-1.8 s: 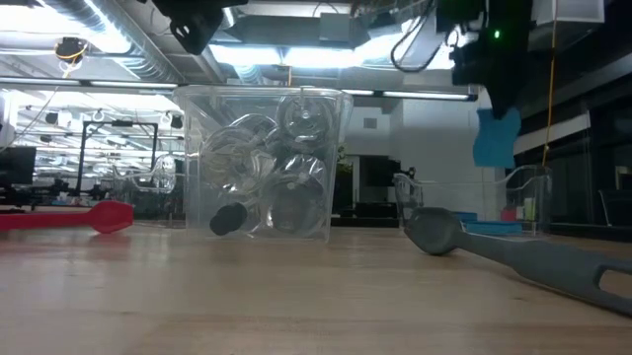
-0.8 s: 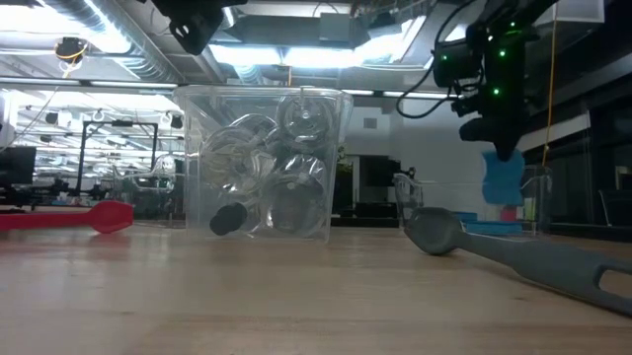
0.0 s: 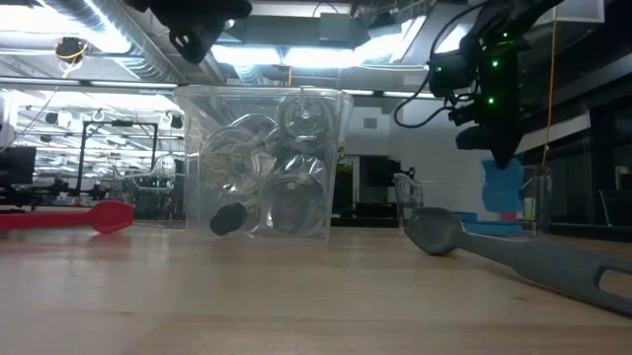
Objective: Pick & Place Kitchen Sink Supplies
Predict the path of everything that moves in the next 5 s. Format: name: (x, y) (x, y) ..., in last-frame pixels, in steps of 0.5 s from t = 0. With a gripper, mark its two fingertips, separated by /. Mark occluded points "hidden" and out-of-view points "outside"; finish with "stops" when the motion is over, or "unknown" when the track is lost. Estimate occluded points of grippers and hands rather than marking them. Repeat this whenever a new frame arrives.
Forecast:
blue sponge: (503, 185) (500, 190) (497, 199) (492, 212) (490, 217) stops
clear bin of glassware: (261, 162) (261, 162) (261, 162) (261, 162) (261, 162) (261, 162) (277, 162) (305, 162) (361, 166) (397, 170) (407, 171)
robot's left gripper: (247, 4)/outside (248, 10)/(244, 0) (246, 7)/outside (246, 6)/outside (246, 6)/outside (216, 10)/(211, 1) (148, 134)/(148, 133) (213, 186)/(213, 186) (305, 157)/(305, 157) (357, 159)/(357, 159) (377, 124)/(377, 124)
robot's right gripper: (509, 158)/(511, 157) (505, 164)/(507, 162) (497, 173)/(506, 167) (472, 177)/(484, 176) (468, 176)/(481, 175) (432, 133)/(443, 138) (428, 59)/(432, 71) outside/(438, 14) outside/(434, 3) outside/(431, 7) outside

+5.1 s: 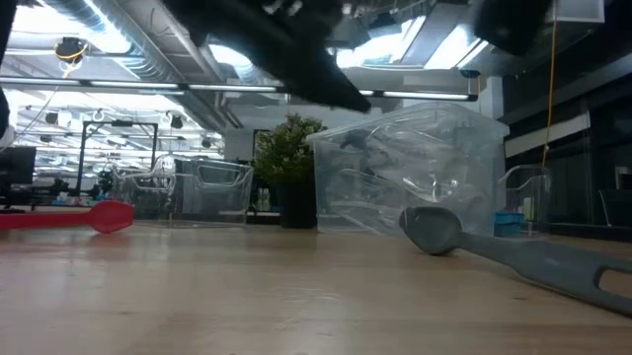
gray dish brush: (523, 258) (523, 258) (523, 258) (415, 252) (234, 243) (89, 235) (87, 234) stops
robot's left gripper: (371, 104)/(371, 104) (245, 13)/(245, 12) (184, 33)/(184, 33) (176, 39)/(176, 39) (178, 40)/(178, 40) (180, 33)/(180, 33) (183, 28)/(183, 28) (187, 29)/(187, 28) (188, 28)/(187, 27) (193, 17)/(193, 17) (198, 21)/(198, 21)
robot's right gripper: outside/(482, 0) outside outside outside (366, 238)/(366, 238) (260, 184)/(260, 184) (320, 7)/(317, 12) outside outside outside outside/(614, 1)

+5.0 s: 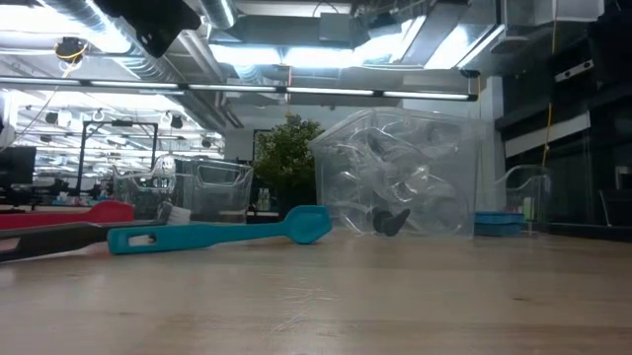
red dish brush: (67, 218) (67, 218) (67, 218) (67, 218) (67, 218) (67, 218) (67, 218) (67, 218) (70, 214) (77, 203) (84, 193)
robot's left gripper: (198, 21)/(198, 21) (198, 22)/(198, 21) (199, 24)/(199, 23) (198, 28)/(198, 28) (152, 57)/(151, 56) (72, 134)/(72, 134) (39, 174)/(39, 179) (42, 192)/(48, 201) outside/(1, 232) outside (3, 223)/(3, 223)
robot's right gripper: outside/(614, 1) outside/(613, 2) outside (585, 20)/(578, 25) stops

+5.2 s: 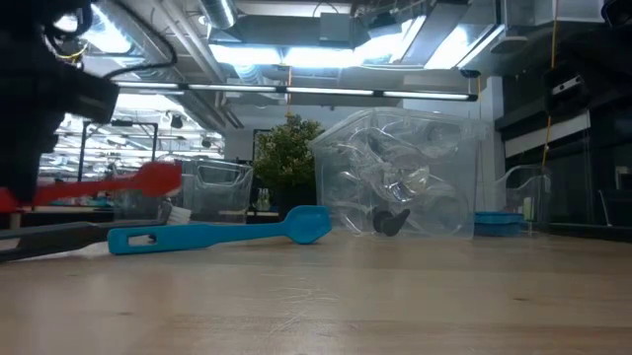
red dish brush: (87, 188) (132, 87) (196, 20) (236, 16) (233, 21) (228, 38) (223, 61) (217, 85) (220, 96) (217, 111) (200, 135)
robot's left gripper: (29, 204)/(28, 203) (125, 89)/(124, 86) outside (248, 12)/(248, 11) (250, 16)/(250, 15) (240, 60)/(241, 58) (208, 123)/(209, 122) (217, 122)/(218, 120) (233, 129)/(234, 130) (180, 117)/(181, 118) (172, 139)/(173, 140)

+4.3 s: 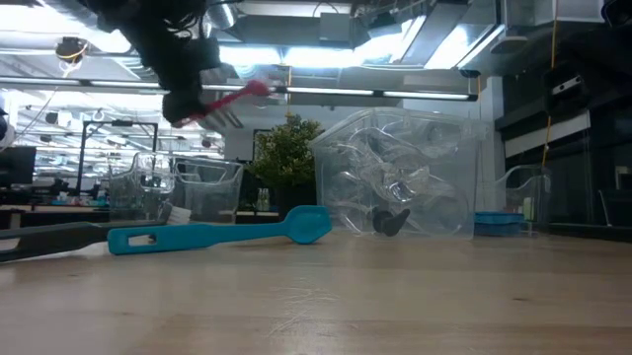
red dish brush: (223, 102) (207, 126) (191, 149) (178, 171) (177, 180) (176, 190) (175, 197) stops
robot's left gripper: (209, 110)/(209, 112) (167, 129)/(167, 130) (166, 163)/(167, 164) (162, 182)/(163, 182) (160, 188)/(163, 189) (167, 183)/(173, 185) (215, 142)/(220, 140) (232, 87)/(233, 80) (197, 49)/(194, 34) (161, 35)/(157, 17) (114, 128)/(113, 118)

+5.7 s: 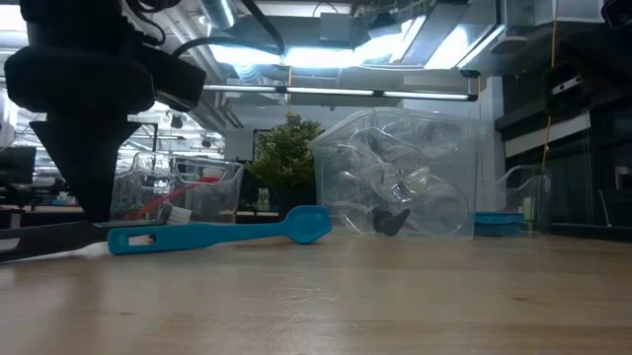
gray dish brush: (84, 234) (88, 231) (89, 226) (103, 189) (137, 129) (167, 105) (198, 81) (209, 84) (202, 107) (190, 132) (183, 147)
robot's left gripper: (104, 215)/(104, 219) (80, 237)/(82, 242) (68, 251)/(69, 252) (92, 212)/(92, 212) (152, 108)/(153, 106) (181, 59)/(181, 57) (200, 70)/(199, 69) (211, 85)/(211, 84) (215, 118)/(215, 117) (196, 143)/(196, 142) (182, 165)/(182, 164)

